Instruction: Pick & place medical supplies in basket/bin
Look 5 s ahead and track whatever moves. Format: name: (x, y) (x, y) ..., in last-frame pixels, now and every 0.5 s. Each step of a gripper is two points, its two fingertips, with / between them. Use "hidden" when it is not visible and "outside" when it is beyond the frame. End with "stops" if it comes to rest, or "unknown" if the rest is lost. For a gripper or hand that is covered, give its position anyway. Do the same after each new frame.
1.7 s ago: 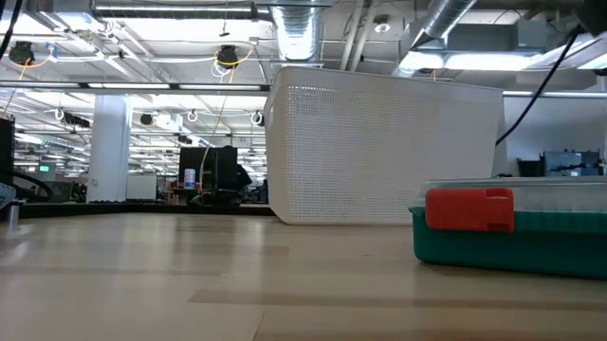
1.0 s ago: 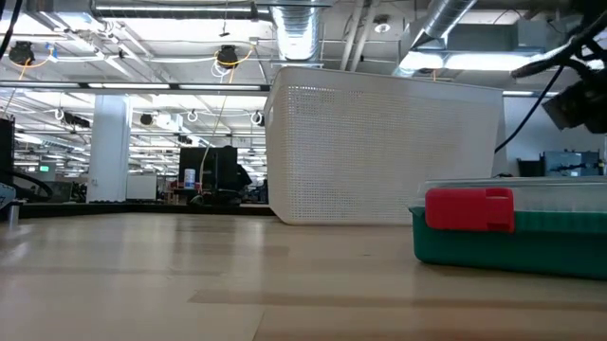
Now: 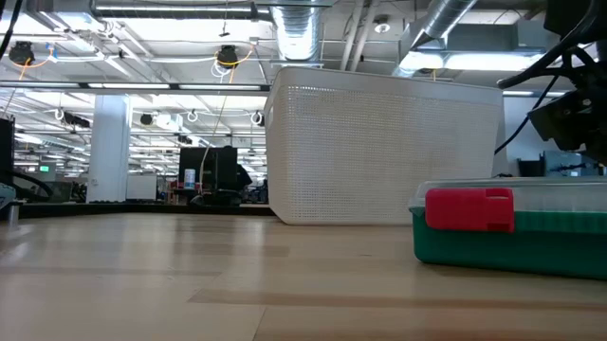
green case with clear lid and red latches: (543, 228) (535, 228) (537, 228) (485, 230) (395, 234) stops
soft pink pack: hidden hidden hidden hidden (543, 23) (394, 15) hidden hidden hidden hidden hidden
robot's right gripper: outside outside outside outside (536, 41)/(513, 54) (397, 24)/(402, 20) (384, 124)/(397, 120) (388, 172)/(400, 163) (401, 153)/(413, 144) (382, 43)/(395, 47) outside

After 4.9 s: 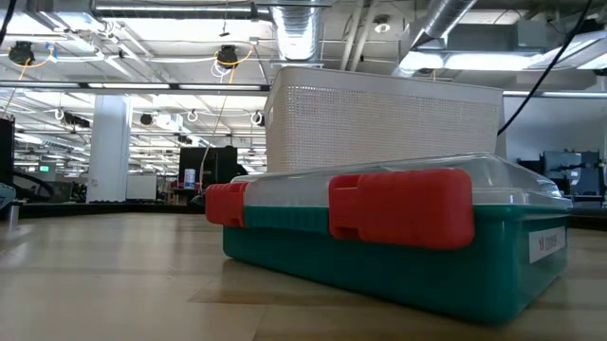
green case with clear lid and red latches: (395, 234) (395, 234) (395, 234) (394, 234) (390, 232) (370, 186) (361, 39) (483, 167) (545, 218) stops
robot's left gripper: outside outside (298, 80)/(235, 65) (307, 189)/(264, 193) (302, 229)/(268, 239) (308, 221)/(307, 221) outside (338, 23)/(338, 23) (331, 23)/(331, 23) (327, 26)/(327, 26) outside
robot's right gripper: outside outside outside outside outside outside outside outside outside (579, 93)/(566, 96) outside

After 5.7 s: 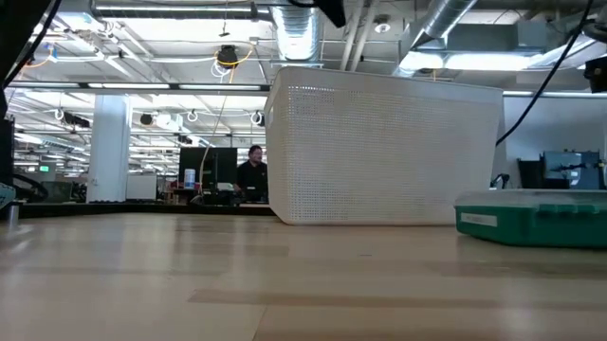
green case with clear lid and red latches: (544, 218) (527, 220) (506, 217) (506, 217) (506, 217) (506, 217) (506, 217) (506, 217) (506, 217) (506, 217) (500, 217)
robot's left gripper: (342, 29)/(342, 29) outside outside outside outside outside outside stops
robot's right gripper: outside outside (571, 189)/(573, 187) (509, 142)/(510, 145) (529, 137)/(535, 141) (572, 140)/(582, 133) (540, 84)/(554, 86) (565, 152)/(594, 147) (537, 192)/(562, 188) (544, 195)/(569, 192) (544, 214)/(565, 205)

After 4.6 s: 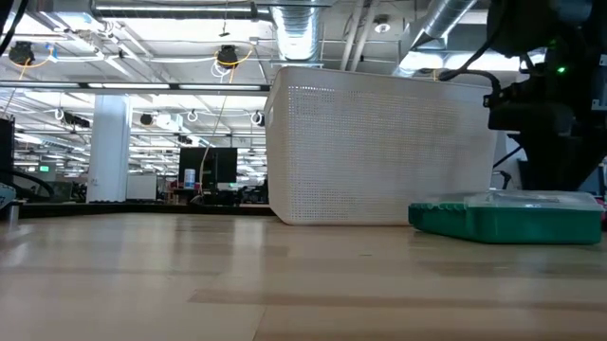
green case with clear lid and red latches: (506, 217) (498, 217) (486, 207) (457, 158) (429, 109) (392, 67) (361, 40) hidden hidden hidden hidden
robot's right gripper: (544, 195)/(569, 192) (538, 212)/(560, 205) (525, 213)/(534, 212) (514, 196)/(514, 196) (477, 120)/(477, 120) outside (391, 63)/(391, 63) (390, 141)/(393, 140) (404, 119)/(409, 116) outside outside

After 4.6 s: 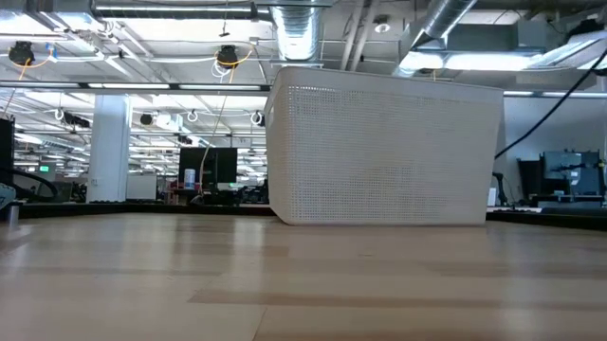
robot's left gripper: outside outside outside (179, 47)/(179, 47) (150, 38)/(150, 38) outside outside (116, 54)/(116, 54) (121, 67)/(121, 67) stops
robot's right gripper: outside outside outside/(558, 5) (542, 40)/(522, 49) (543, 47)/(524, 53) (541, 44)/(522, 57) stops

